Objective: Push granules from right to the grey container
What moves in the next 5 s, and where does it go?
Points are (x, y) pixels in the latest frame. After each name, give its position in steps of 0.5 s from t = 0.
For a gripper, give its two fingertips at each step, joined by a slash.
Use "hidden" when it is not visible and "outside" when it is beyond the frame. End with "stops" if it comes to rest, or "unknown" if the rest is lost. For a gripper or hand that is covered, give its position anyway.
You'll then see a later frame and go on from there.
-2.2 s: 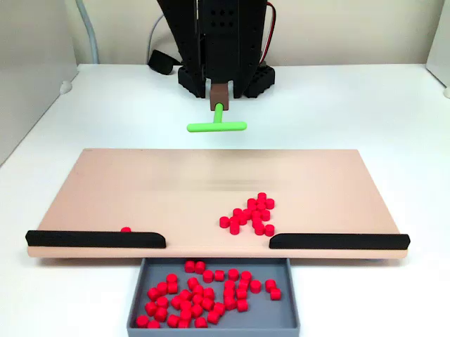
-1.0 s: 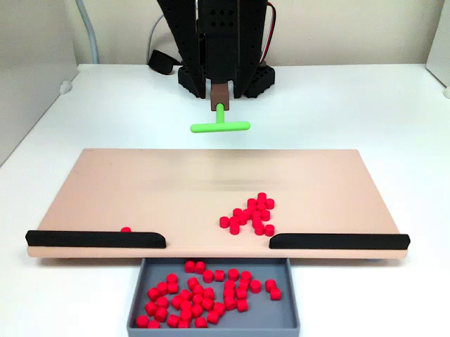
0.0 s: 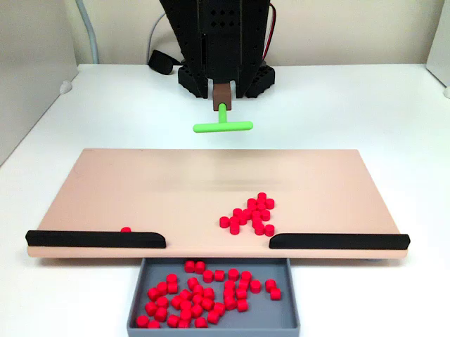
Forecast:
green T-shaped pusher with brown handle: (222, 111) (220, 111) (159, 106) (103, 137) (100, 153) (84, 173) (76, 192) (78, 197) (83, 203) (88, 207) (93, 208)
gripper: (212, 95)/(221, 95) (203, 95)/(212, 95) (131, 94)/(139, 92) (72, 132)/(78, 128) (69, 149)/(75, 144) (52, 168)/(59, 163) (42, 190)/(49, 185) (48, 195)/(55, 190) (48, 204)/(55, 199) (53, 206)/(60, 201) (60, 208)/(66, 202)

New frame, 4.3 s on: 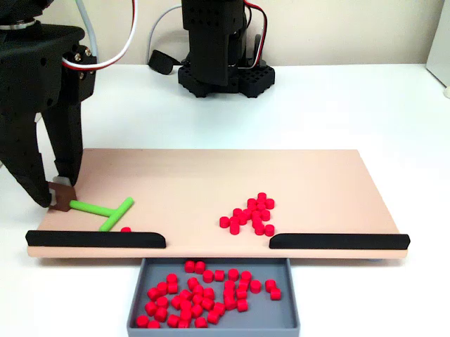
green T-shaped pusher with brown handle: (86, 206) (91, 208) (96, 209) (100, 210) (107, 211) (112, 211) (116, 212) (122, 212) (129, 214) (134, 215) (139, 217)
red cylindrical granule: (126, 232) (126, 232) (126, 232) (130, 233) (138, 234) (144, 234) (150, 234) (157, 234) (164, 235) (170, 236) (176, 238)
gripper: (52, 206)/(59, 200) (59, 208)/(65, 202) (63, 209)/(69, 203) (67, 210)/(73, 204) (71, 211)/(77, 205) (76, 211)/(82, 205) (83, 213)/(89, 207) (87, 214)/(92, 208) (93, 215)/(98, 209) (101, 216)/(106, 210) (104, 217)/(109, 211)

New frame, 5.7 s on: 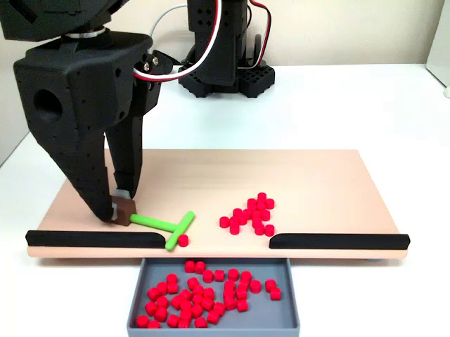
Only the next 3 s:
green T-shaped pusher with brown handle: (147, 220) (150, 225) (168, 230) (169, 163) (207, 105) (221, 86) (217, 91)
red cylindrical granule: (184, 241) (186, 244) (184, 277) stops
gripper: (111, 219)/(117, 213) (117, 220)/(124, 214) (136, 222)/(144, 217) (142, 154)/(153, 153) (196, 88)/(206, 88) (214, 72)/(223, 72) (208, 77)/(216, 77)

